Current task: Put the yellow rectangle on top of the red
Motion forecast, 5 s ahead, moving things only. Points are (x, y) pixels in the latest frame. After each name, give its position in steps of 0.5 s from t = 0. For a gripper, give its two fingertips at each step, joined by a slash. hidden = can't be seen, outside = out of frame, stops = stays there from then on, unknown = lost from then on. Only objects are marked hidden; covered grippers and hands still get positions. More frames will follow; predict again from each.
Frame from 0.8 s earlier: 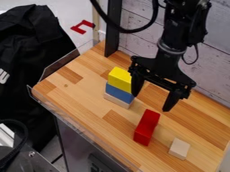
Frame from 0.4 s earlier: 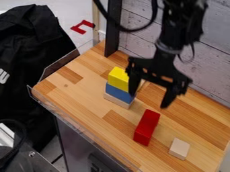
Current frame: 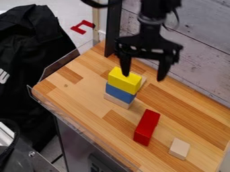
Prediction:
yellow rectangular block: (124, 80) (124, 80) (124, 80) (124, 80) (124, 80) (125, 80) (124, 76) (125, 85) (127, 108) (133, 113) (140, 119)
black robot gripper: (126, 75)/(160, 80) (115, 71)/(145, 66) (117, 76)/(140, 65) (123, 86)/(141, 71) (121, 87)/(138, 74) (119, 87)/(133, 74) (116, 82)/(130, 71) (114, 88)/(134, 84) (117, 107)/(139, 112) (125, 108)/(145, 119) (131, 113)/(152, 124)

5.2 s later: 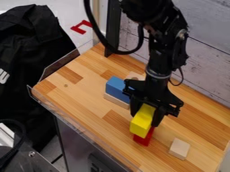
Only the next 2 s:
yellow rectangular block: (143, 121) (148, 123) (151, 122) (150, 122) (149, 121)
black robot gripper: (134, 116)/(155, 126) (138, 119)/(159, 128) (141, 119)/(162, 127) (140, 119)/(162, 127) (139, 117)/(161, 125)

